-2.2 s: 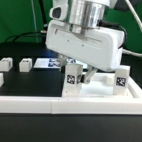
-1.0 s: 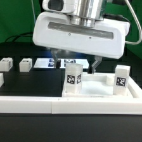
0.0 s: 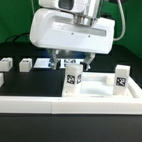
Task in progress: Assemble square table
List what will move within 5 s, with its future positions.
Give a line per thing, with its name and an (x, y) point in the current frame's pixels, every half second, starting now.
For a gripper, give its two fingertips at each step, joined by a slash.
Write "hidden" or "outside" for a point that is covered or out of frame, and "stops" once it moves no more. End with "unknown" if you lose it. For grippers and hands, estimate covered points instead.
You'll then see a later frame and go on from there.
white square tabletop: (95, 88) (95, 88) (95, 88) (94, 87) (90, 86) stops
white tagged table leg: (74, 79) (74, 79) (73, 79) (71, 77) (67, 75) stops
white tagged table leg: (121, 81) (121, 81) (121, 81) (118, 81) (113, 80) stops
gripper: (58, 69)/(81, 69) (64, 73)/(83, 69) (61, 75)/(79, 72) (63, 72)/(75, 71) (58, 70)/(71, 69) (52, 70)/(75, 69) (51, 70)/(75, 69) (50, 70)/(75, 69) (50, 70)/(75, 69) (53, 58)/(77, 57) (53, 58)/(75, 56)

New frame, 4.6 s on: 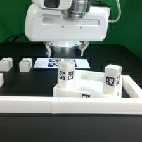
white square tabletop: (89, 86) (89, 86) (89, 86) (89, 86) (89, 86) (89, 86) (89, 86) (89, 85) (89, 85) (88, 85) (85, 83)
white tagged table leg: (66, 75) (66, 75) (66, 75) (66, 75) (66, 75) (66, 75) (66, 75) (67, 75) (67, 75) (68, 75) (71, 74)
white tagged table leg: (112, 80) (112, 80) (112, 80) (112, 80) (112, 80) (112, 80) (112, 80) (113, 79) (113, 79) (113, 78) (112, 73)
gripper: (53, 57)/(76, 56) (53, 58)/(75, 56) (54, 61)/(78, 62) (52, 70)/(77, 71) (48, 70)/(73, 72) (52, 81)/(74, 83) (55, 82)/(69, 84) (61, 82)/(63, 83) (61, 82)/(63, 83) (61, 82)/(63, 83) (58, 82)/(60, 82)

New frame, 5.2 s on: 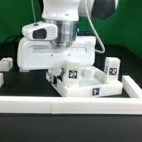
white square tabletop: (83, 82) (75, 80) (67, 80) (58, 80) (50, 80) (48, 79) (51, 76) (44, 76) (44, 79) (48, 82) (57, 83)
white tagged table leg: (73, 73) (79, 72) (82, 71) (81, 70) (81, 68) (82, 65) (85, 61) (78, 58) (75, 61) (77, 63) (83, 65)
white tagged table leg: (112, 71) (103, 66) (90, 63) (74, 62) (59, 61) (52, 57) (52, 51) (42, 50) (40, 57) (41, 61) (46, 62)
gripper: (55, 83)/(58, 83) (55, 84)/(57, 83) (59, 87)/(59, 86) (59, 87)/(58, 86) (68, 91)/(67, 90) (68, 90)/(66, 89) (81, 87)/(79, 86) (75, 87)/(73, 86) (78, 90)/(76, 89) (78, 90)/(76, 89) (90, 89)/(88, 88)

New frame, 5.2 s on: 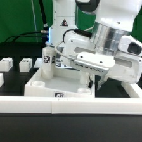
white square tabletop: (61, 84) (58, 86) (80, 87) (91, 86) (92, 86) (93, 86) (91, 88) stops
white tagged table leg: (87, 66) (80, 68) (97, 69) (109, 69) (109, 69) (111, 68) (110, 70) stops
white tagged table leg: (49, 63) (42, 66) (59, 67) (70, 65) (71, 65) (73, 64) (70, 68) stops
gripper: (94, 89)/(92, 88) (91, 89)/(88, 89) (108, 90)/(106, 89) (122, 89)/(119, 89) (120, 90)/(118, 89) (123, 89)/(121, 88) (120, 90)/(117, 88) (122, 91)/(99, 83) (122, 91)/(98, 83) (123, 75)/(98, 66) (80, 51)/(57, 39)

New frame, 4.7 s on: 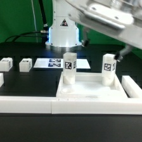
gripper: (115, 60)/(89, 49) (62, 54)/(41, 41) (59, 56)/(45, 42) (33, 48)/(31, 37) (16, 46)/(27, 38) (12, 46)/(29, 41) (5, 48)/(27, 48) (8, 49)/(30, 50) (13, 57)/(34, 57) (17, 60)/(37, 59) (19, 57)/(38, 58)

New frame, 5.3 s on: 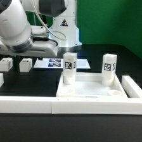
white tagged table leg: (26, 65) (26, 65) (26, 65) (29, 65) (30, 62) (25, 42) (22, 36) (54, 36) (77, 39) (100, 48) (117, 56)
gripper: (20, 58)/(38, 59) (19, 63)/(37, 63) (21, 65)/(38, 65) (26, 65)/(34, 65) (26, 64)/(34, 64) (20, 41)/(29, 40) (16, 36)/(27, 36) (48, 33)/(60, 34) (73, 35)/(86, 36) (94, 45)/(107, 44) (110, 52)/(123, 51)

